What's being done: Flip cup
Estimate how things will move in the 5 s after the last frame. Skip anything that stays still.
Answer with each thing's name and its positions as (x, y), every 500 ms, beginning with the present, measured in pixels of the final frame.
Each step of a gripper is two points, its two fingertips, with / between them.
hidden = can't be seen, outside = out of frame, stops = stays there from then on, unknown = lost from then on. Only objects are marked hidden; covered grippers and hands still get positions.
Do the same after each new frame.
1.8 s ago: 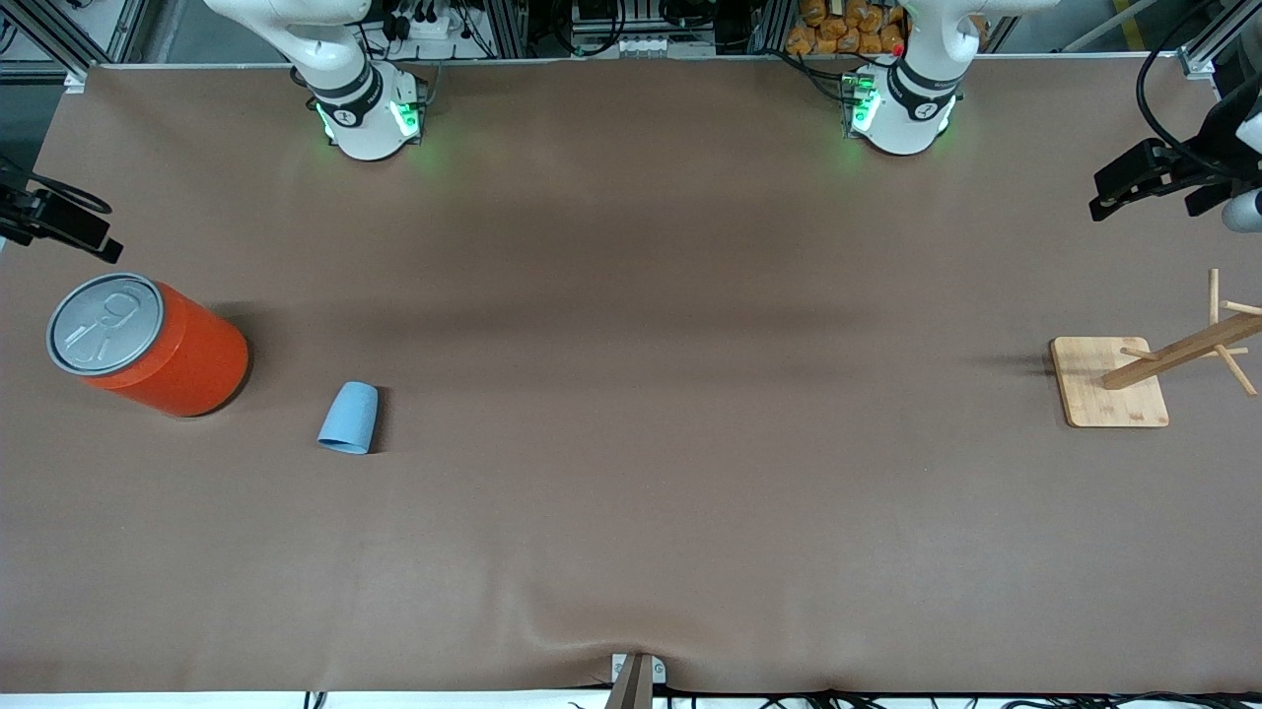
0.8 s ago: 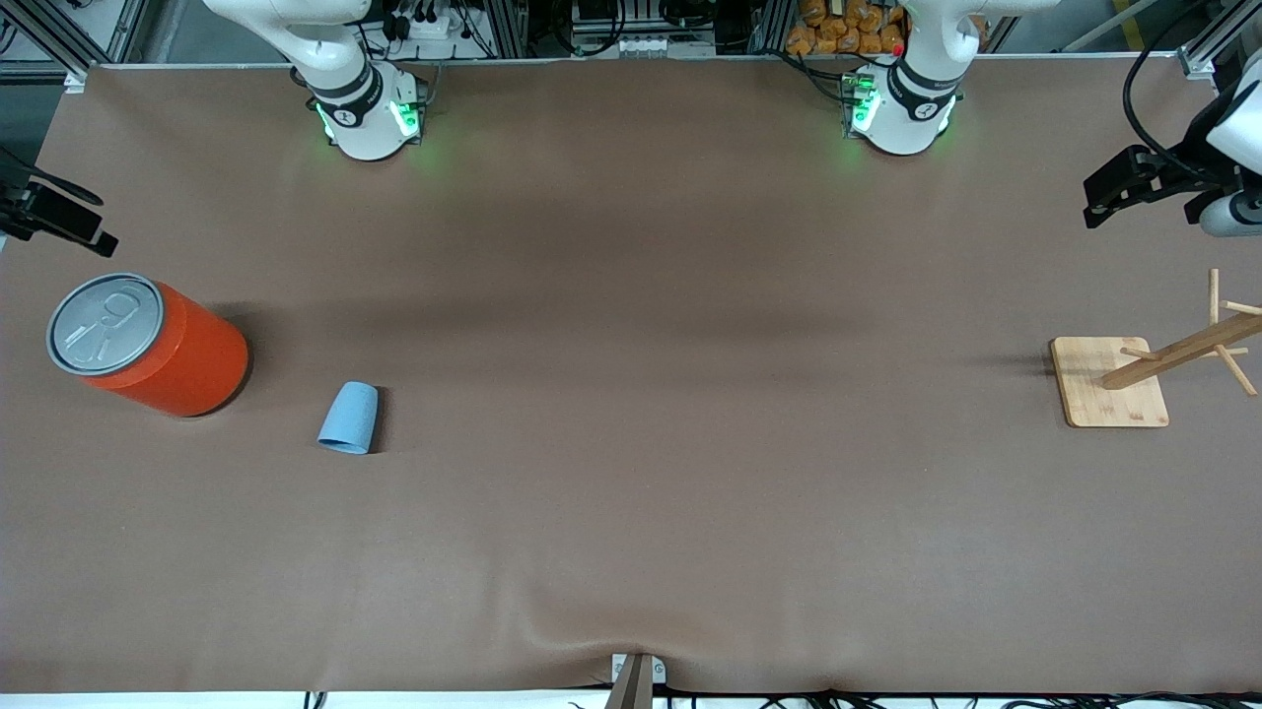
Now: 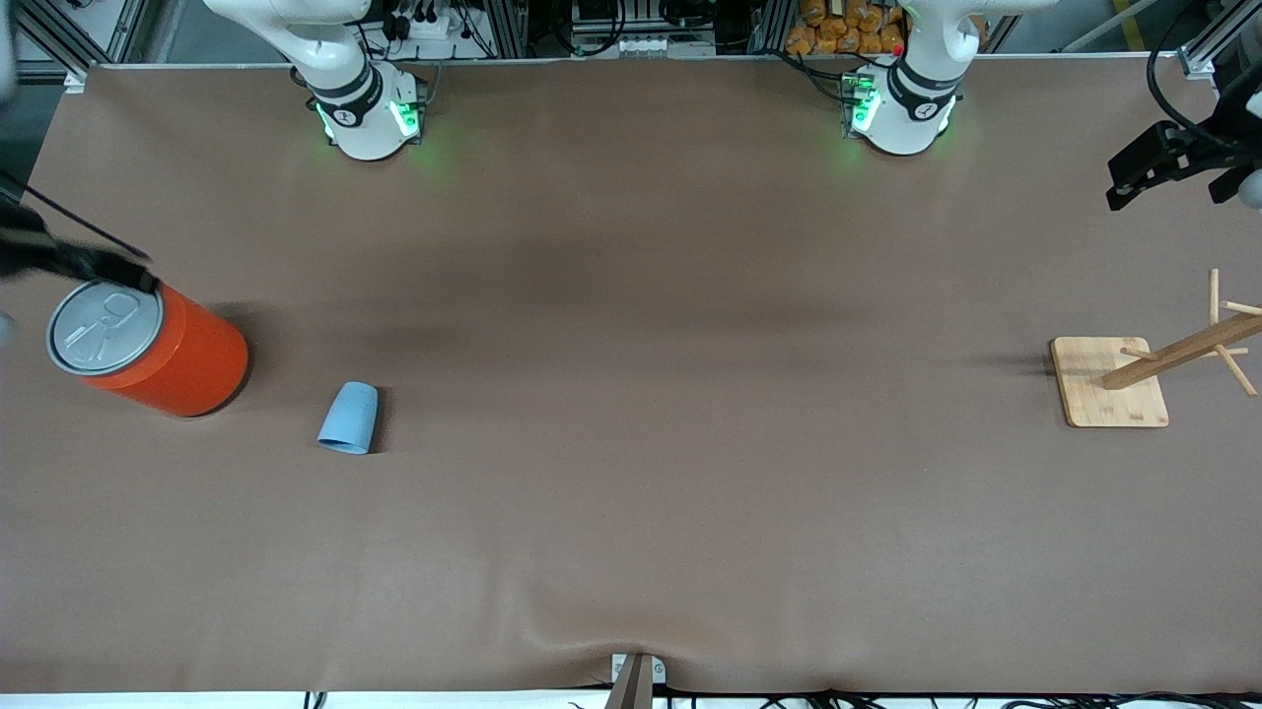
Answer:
light blue cup: (349, 418) (349, 418) (349, 418) (349, 418) (349, 418) (373, 413) (468, 401) (563, 388) (611, 373) (632, 355) (654, 337)
robot's left gripper: (1113, 204)/(1207, 196) (1106, 199)/(1200, 193) (1113, 197)/(1208, 194) (1138, 184)/(1233, 179) (1138, 187)/(1234, 183) (1148, 189)/(1243, 183) (1149, 188)/(1243, 182) (1143, 183)/(1237, 177) (1128, 182)/(1218, 177) (1110, 179)/(1196, 176) (1047, 217)/(1107, 218)
robot's right gripper: (84, 271)/(153, 286) (175, 359)/(237, 369) (242, 396)/(296, 404) (289, 410)/(341, 416) (320, 416)/(368, 420) (347, 412)/(388, 411) (404, 424)/(444, 402) (500, 418)/(530, 380) (623, 380)/(633, 340) (656, 348)/(660, 310) (655, 349)/(661, 313)

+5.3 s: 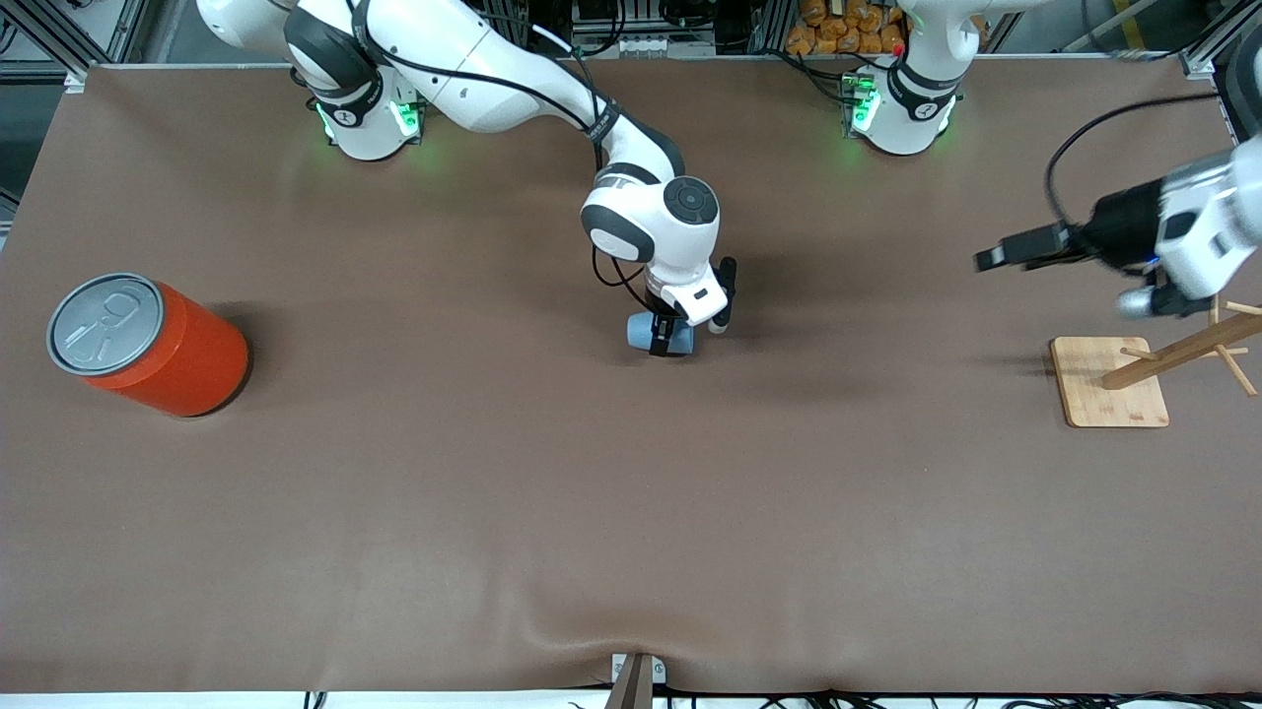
light blue cup: (661, 333) (661, 335) (661, 323) (662, 309) (663, 296) (663, 285) (663, 282) (749, 313) (843, 346) (937, 380) (958, 396)
robot's left gripper: (979, 263)/(1022, 262) (891, 306)/(910, 298) (817, 323)/(827, 321) (747, 319)/(758, 319) (724, 295)/(735, 297) (707, 281)/(718, 283) (671, 270)/(682, 272) (675, 296)/(676, 296) (794, 354)/(795, 354) (924, 379)/(927, 379) (977, 409)/(980, 408)
robot's right gripper: (655, 352)/(662, 314) (658, 355)/(667, 312) (654, 316)/(662, 270) (559, 321)/(589, 270) (337, 365)/(403, 322) (162, 344)/(245, 341) (128, 287)/(205, 307) (70, 295)/(148, 309) (38, 289)/(113, 306) (3, 254)/(80, 273) (14, 230)/(89, 248)

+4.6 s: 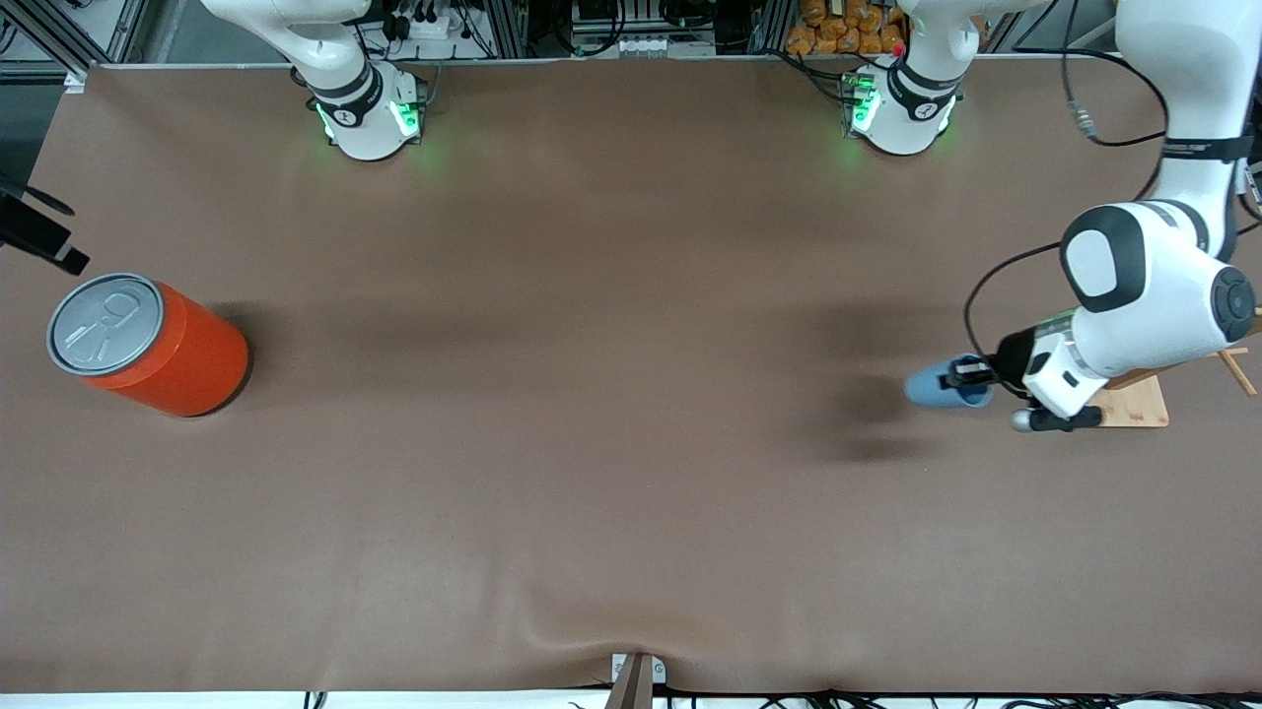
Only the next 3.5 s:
light blue cup: (949, 384) (960, 397) (970, 409) stops
robot's left gripper: (938, 383)/(941, 383) (978, 411)/(981, 410) (962, 411)/(969, 410) (973, 419)/(1018, 411) (1086, 317)/(1163, 307) (1105, 225)/(1192, 211) (1076, 218)/(1155, 201) (1077, 207)/(1161, 197)
robot's right gripper: (3, 248)/(80, 267) (15, 228)/(90, 246) (17, 227)/(92, 244) (14, 226)/(89, 244) (14, 221)/(87, 241) (9, 221)/(85, 241) (24, 223)/(109, 241) (9, 228)/(100, 235)

